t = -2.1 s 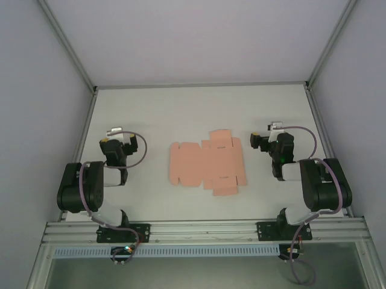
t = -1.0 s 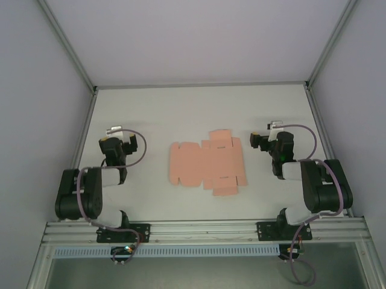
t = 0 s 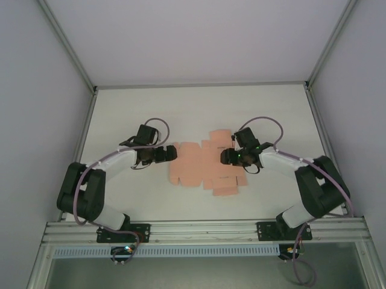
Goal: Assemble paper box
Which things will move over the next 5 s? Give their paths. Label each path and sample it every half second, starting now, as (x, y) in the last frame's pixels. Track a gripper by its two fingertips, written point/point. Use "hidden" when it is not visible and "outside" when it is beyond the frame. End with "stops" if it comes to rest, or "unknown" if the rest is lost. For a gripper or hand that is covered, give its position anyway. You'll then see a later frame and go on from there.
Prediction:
salmon-pink paper box blank: (207, 163) (203, 157) (202, 141) (199, 117) (198, 119) (206, 129) (204, 147) (201, 164) (199, 161) stops
robot's left gripper: (156, 157)/(175, 153) (176, 153)/(185, 149) (181, 137)/(182, 137) (172, 118)/(172, 118) (171, 120)/(171, 120) (138, 140)/(156, 131) (143, 142)/(161, 135) (159, 129)/(176, 124) (178, 127)/(191, 124) (183, 134)/(196, 131) (198, 133)/(199, 133)
robot's right gripper: (223, 157)/(233, 158) (218, 154)/(227, 155) (223, 144)/(238, 146) (235, 132)/(245, 132) (234, 127)/(234, 127) (231, 135)/(231, 135) (227, 134)/(227, 134) (213, 137)/(213, 137) (212, 134)/(212, 134) (213, 133)/(213, 133) (215, 137)/(215, 137)

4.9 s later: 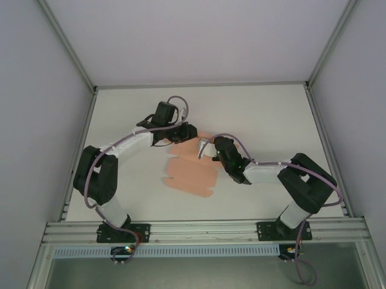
salmon-pink paper box blank: (197, 161) (198, 155) (197, 158) (195, 154) (194, 152) (194, 151) (194, 153) (193, 156) (192, 159) (196, 161) (201, 162)
robot's left gripper: (196, 134)/(199, 133) (184, 135)/(197, 129) (138, 153)/(153, 142) (156, 153)/(167, 146) (174, 148)/(180, 145) (181, 142)/(182, 142) (176, 144)/(182, 143) (139, 140)/(158, 135) (145, 133)/(158, 129) (171, 137)/(179, 139) (171, 143)/(180, 145)

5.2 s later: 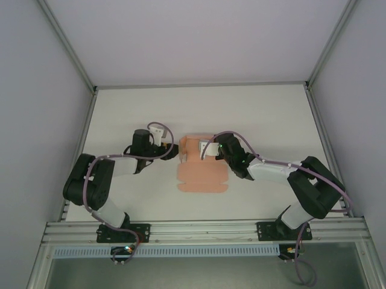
robot's left gripper: (170, 143)/(179, 145) (172, 140)/(181, 142) (175, 145)/(183, 147) (178, 146)/(186, 150) (176, 146)/(185, 150) (182, 145)/(190, 149) (186, 142)/(194, 147) (191, 140)/(192, 140) (189, 136)/(190, 136) (183, 134)/(190, 136) (179, 135)/(189, 136)

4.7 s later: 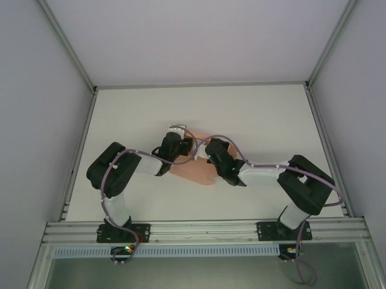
salmon-pink paper box blank: (202, 157) (202, 156) (198, 153) (200, 156) (202, 157) (203, 157) (197, 153) (193, 150) (196, 147) (194, 144) (192, 143)
robot's left gripper: (181, 135)/(190, 137) (181, 135)/(189, 136) (184, 133)/(184, 133) (187, 134)/(188, 134) (191, 137)/(192, 137) (191, 136)/(192, 137) (181, 132)/(182, 132) (179, 130)/(180, 130) (182, 128)/(183, 128) (178, 127)/(179, 127) (175, 126)/(176, 126)
robot's right gripper: (212, 139)/(212, 139) (212, 139)/(212, 139) (209, 150)/(213, 138) (209, 132)/(226, 115) (197, 136)/(213, 123) (197, 135)/(213, 123) (213, 132)/(232, 122) (220, 138)/(239, 128) (206, 129)/(224, 120) (220, 133)/(240, 128) (229, 144)/(249, 143)

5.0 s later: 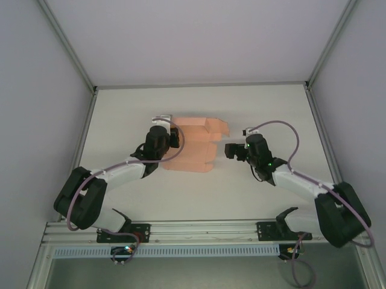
salmon-pink paper box blank: (192, 143) (192, 144) (192, 144) (191, 148) (189, 152) (186, 153) (183, 153) (186, 152) (192, 151) (198, 148) (202, 147)
robot's left gripper: (175, 126)/(176, 126) (175, 128)/(176, 128) (174, 129)/(175, 129) (171, 129)/(172, 128) (177, 132)/(178, 133) (179, 132)/(180, 132) (176, 131)/(177, 131) (180, 131)/(180, 131) (184, 130)/(185, 131) stops
robot's right gripper: (229, 144)/(249, 143) (213, 131)/(232, 128) (208, 130)/(229, 127) (226, 136)/(246, 133) (237, 131)/(256, 131) (214, 142)/(227, 137) (204, 144)/(217, 137) (210, 148)/(222, 140) (203, 145)/(213, 137) (211, 132)/(216, 130) (217, 135)/(221, 134)

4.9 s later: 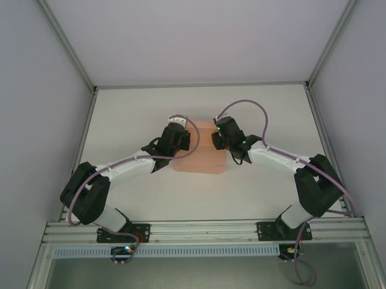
salmon-pink paper box blank: (201, 147) (206, 145) (204, 144) (202, 144) (201, 143) (204, 143) (206, 143) (208, 144) (207, 144) (199, 144) (189, 146)
robot's right gripper: (217, 134)/(223, 132) (222, 129)/(223, 129) (226, 125)/(227, 126) (215, 128)/(227, 125) (213, 130)/(223, 126) (218, 124)/(219, 124) (224, 125)/(225, 125) (223, 123)/(224, 123) (218, 126)/(220, 126) (206, 127)/(225, 122) (233, 131)/(254, 132)

